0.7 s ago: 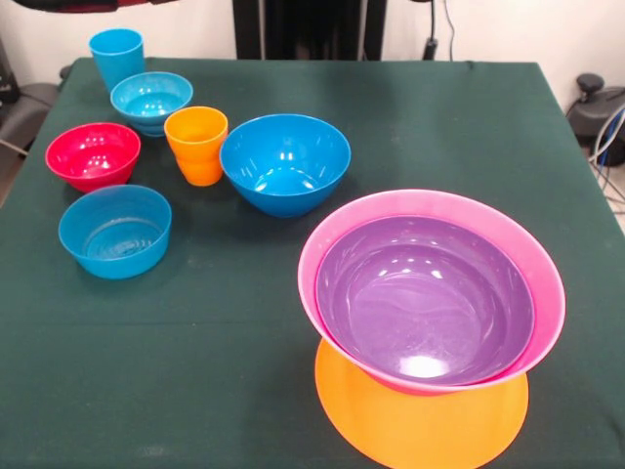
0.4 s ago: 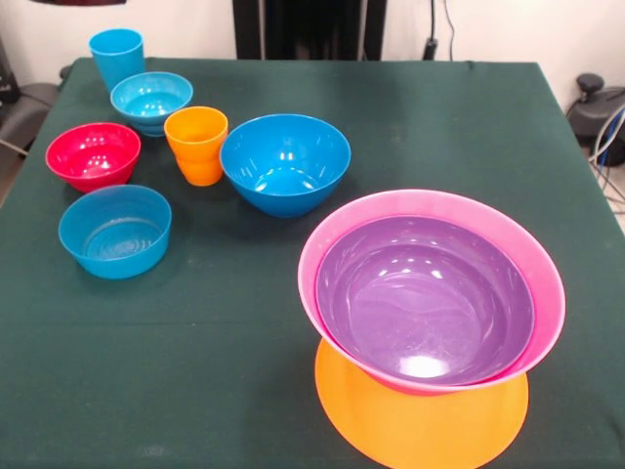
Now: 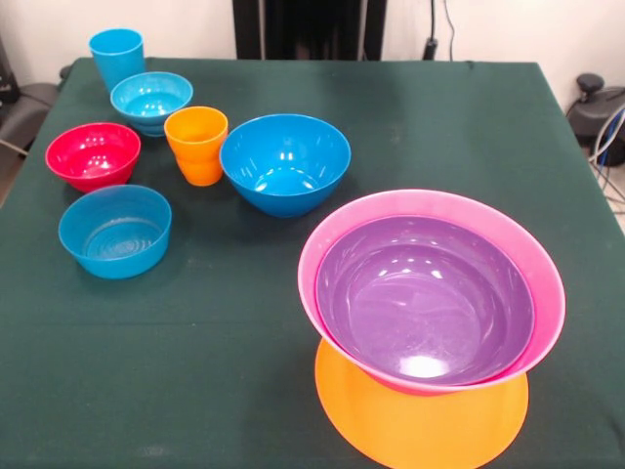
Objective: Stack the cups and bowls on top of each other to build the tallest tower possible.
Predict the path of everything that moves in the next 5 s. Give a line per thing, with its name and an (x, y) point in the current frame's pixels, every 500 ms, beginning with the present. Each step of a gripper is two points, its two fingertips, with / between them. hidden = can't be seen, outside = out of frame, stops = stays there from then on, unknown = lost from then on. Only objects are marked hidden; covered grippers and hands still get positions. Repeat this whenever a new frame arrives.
light green bowl: hidden hidden (287, 1) (285, 4) (283, 13) (281, 34) (279, 46) (284, 42) (297, 41) (302, 46) (300, 36)
robot gripper: outside outside outside outside outside outside (282, 10)/(266, 19) (284, 3)/(268, 13) (288, 6)/(272, 17) (280, 12)/(266, 26) (269, 12)/(257, 27)

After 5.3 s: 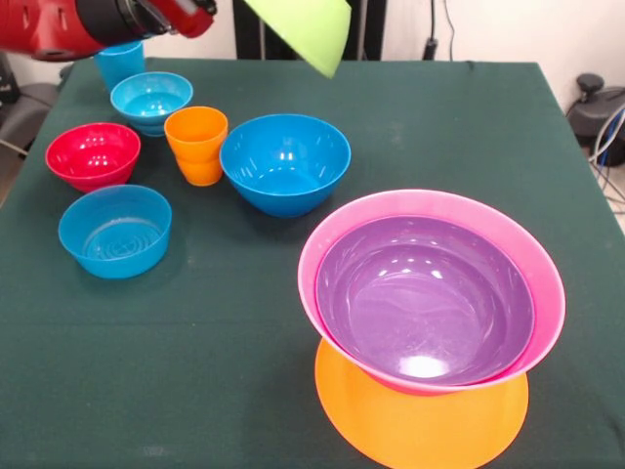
light green bowl: (300, 20) (309, 58) (384, 41) (404, 35) (396, 38) (370, 39) (368, 96) (394, 108) (394, 67) (415, 78) (426, 110)
robot gripper: outside (254, 19)/(248, 31) (333, 6)/(324, 20) (353, 1)/(344, 14) (345, 3)/(335, 18) (309, 1)/(301, 15) (300, 50)/(292, 64) (321, 61)/(311, 75) (311, 9)/(302, 26) (333, 25)/(323, 43) (343, 59)/(332, 76)

